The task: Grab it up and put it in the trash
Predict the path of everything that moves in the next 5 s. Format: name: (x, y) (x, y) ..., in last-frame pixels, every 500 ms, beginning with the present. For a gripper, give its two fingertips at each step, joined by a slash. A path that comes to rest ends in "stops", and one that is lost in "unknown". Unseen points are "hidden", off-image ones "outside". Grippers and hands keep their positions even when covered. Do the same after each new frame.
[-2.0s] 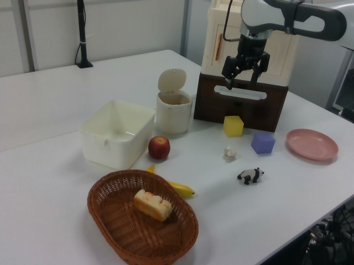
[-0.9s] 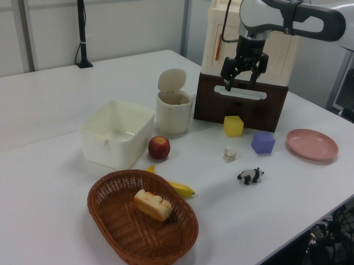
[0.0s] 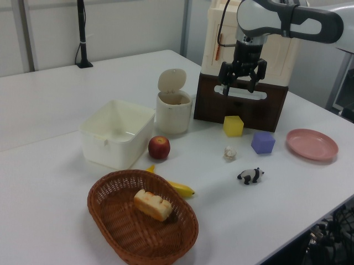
gripper: (250, 91)/(226, 95) (257, 101)/(233, 104) (266, 106)/(242, 108) (254, 119)/(232, 121) (244, 136)/(223, 138) (244, 144)/(222, 147) (244, 146)/(223, 150) (243, 147)/(222, 150) (243, 149)/(223, 154) (237, 153)/(229, 155) (235, 150)/(228, 151)

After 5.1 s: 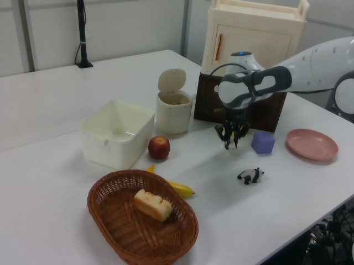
crumpled white paper ball: (232, 147) (222, 105) (201, 89) (189, 90) (182, 91) (180, 93) hidden hidden hidden hidden hidden
gripper: (235, 146)/(227, 148) (226, 107)/(218, 108) (203, 88)/(195, 88) (191, 90)/(184, 91) (185, 86)/(178, 87) (183, 93)/(174, 95) (189, 91)/(170, 95) (198, 84)/(178, 89) (231, 81)/(208, 86) (249, 88)/(226, 92) (255, 87)/(232, 91)

